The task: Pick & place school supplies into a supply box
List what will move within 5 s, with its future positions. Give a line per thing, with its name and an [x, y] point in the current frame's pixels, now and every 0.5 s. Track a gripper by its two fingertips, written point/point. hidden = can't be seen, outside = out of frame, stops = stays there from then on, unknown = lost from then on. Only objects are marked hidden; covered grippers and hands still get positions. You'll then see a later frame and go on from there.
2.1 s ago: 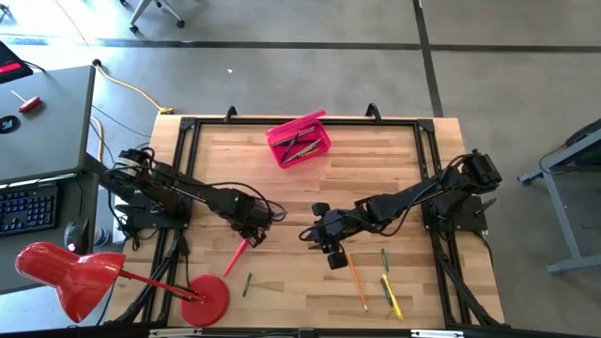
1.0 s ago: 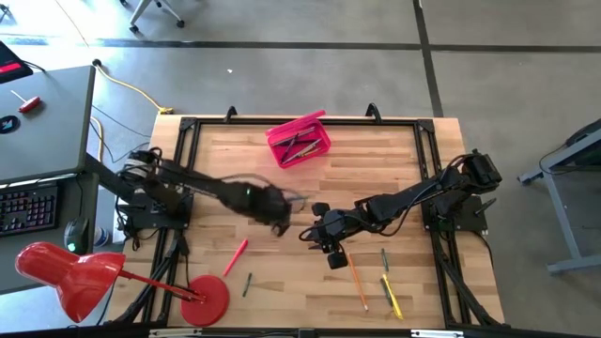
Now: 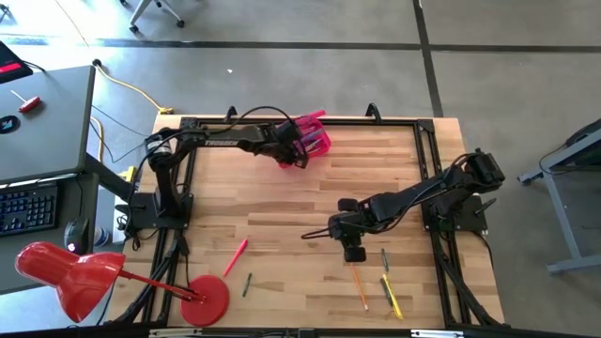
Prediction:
pink marker: [236, 257] [236, 257] [236, 257] [236, 257] [236, 257] [236, 257] hidden [236, 258] [239, 250] [252, 225] [274, 191]
robot's left gripper: [294, 158]/[295, 158] [292, 152]/[293, 153] [286, 148]/[290, 152] [292, 148]/[295, 152] [268, 156]/[269, 157] [243, 221]/[245, 223] [232, 264]/[238, 269] [233, 258]/[239, 263] [237, 250]/[241, 253] [253, 220]/[256, 223] [277, 191]/[281, 194]

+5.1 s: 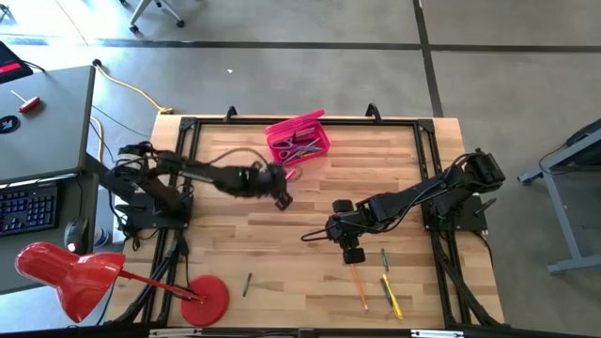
pink marker: [279, 184] hidden hidden hidden [300, 149] stops
robot's left gripper: [281, 182]/[284, 185] [292, 147]/[294, 150] [289, 139]/[292, 143] [289, 136]/[293, 143] [297, 143]/[301, 152] [271, 182]/[273, 188] [256, 239]/[257, 244] [239, 266]/[246, 273] [242, 273]/[249, 279] stops

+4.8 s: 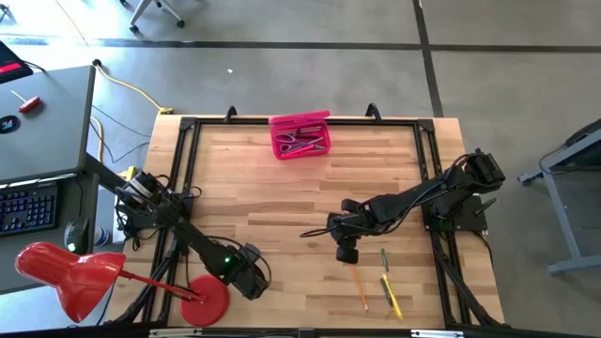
dark green crayon: hidden [242, 282] [253, 268] [263, 253] hidden hidden hidden hidden hidden hidden hidden
robot's left gripper: [244, 274]/[250, 280] [247, 274]/[248, 275] [257, 263]/[259, 265] [265, 249]/[266, 250] [282, 213]/[283, 215] [296, 145]/[297, 147] [293, 141]/[294, 143] [293, 134]/[294, 140] [303, 140]/[306, 147] [297, 157]/[298, 162] [287, 146]/[289, 151]
robot's right gripper: [335, 241]/[336, 234] [335, 241]/[336, 234] [335, 241]/[336, 235] [335, 241]/[336, 235] [336, 241]/[336, 234] [345, 241]/[345, 234] [346, 241]/[346, 234] [345, 241]/[345, 234] [337, 240]/[339, 234] [349, 274]/[350, 267] [348, 276]/[350, 269]

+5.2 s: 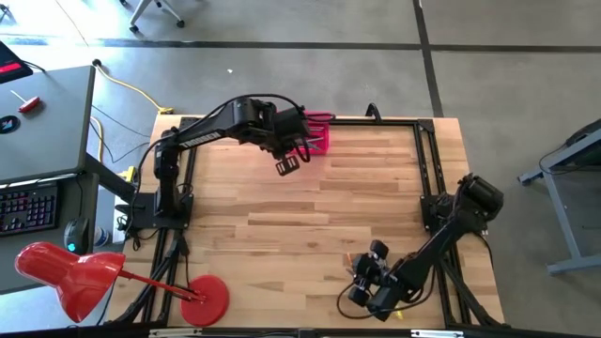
robot's left gripper: [285, 142]/[287, 147] [285, 142]/[287, 146] [285, 142]/[287, 146] [285, 142]/[287, 146] [285, 142]/[287, 146] [285, 141]/[288, 146] [288, 140]/[290, 145] [269, 119]/[271, 124] [258, 112]/[261, 117] stops
robot's right gripper: [347, 269]/[350, 263] [342, 260]/[345, 254] [361, 256]/[366, 251] [358, 256]/[364, 252] [358, 260]/[363, 256] [344, 245]/[344, 245] [321, 215]/[321, 215] [294, 173]/[294, 173] [285, 139]/[285, 139] [285, 135]/[285, 135] [285, 137]/[286, 134]

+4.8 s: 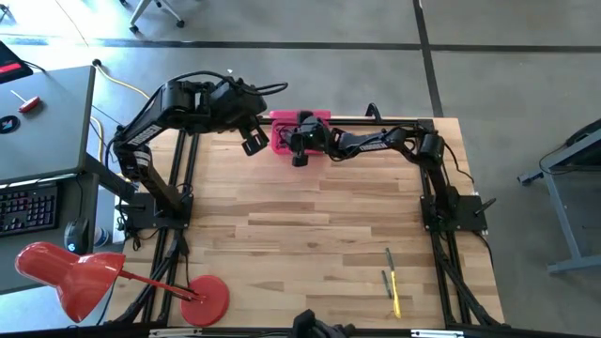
green crayon: [390, 259] [390, 259] [390, 259] hidden hidden hidden hidden hidden hidden [307, 145] [307, 145]
robot's left gripper: [259, 112]/[261, 117] [259, 112]/[261, 117] [259, 114]/[262, 119] [263, 116]/[266, 120] [273, 121]/[275, 126] [273, 122]/[276, 127] [270, 125]/[272, 130] [272, 130]/[274, 135] [273, 134]/[275, 139] stops
robot's right gripper: [286, 136]/[286, 135] [286, 138]/[287, 132] [330, 179]/[332, 175] [385, 253]/[388, 250] [386, 258]/[389, 256] [386, 255]/[387, 254] [343, 214]/[343, 214] [304, 148]/[304, 147] [305, 140]/[306, 139] [317, 157]/[318, 151] [364, 241]/[366, 238]

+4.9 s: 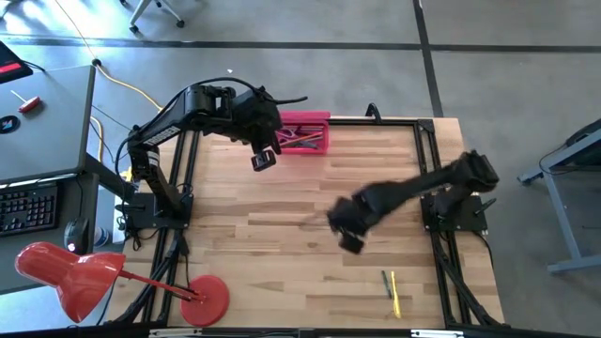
yellow marker: [395, 295] [395, 295] hidden hidden [392, 262] [374, 236] [344, 192] [315, 148] [309, 137] stops
robot's right gripper: [355, 226]/[356, 222] [395, 290]/[399, 287] [396, 296]/[400, 294] [394, 287]/[398, 285] [395, 280]/[396, 279] [365, 215]/[365, 215] [322, 147]/[323, 146] [313, 138]/[313, 138] [312, 132]/[312, 133] [314, 127]/[315, 130] [295, 164]/[295, 164]

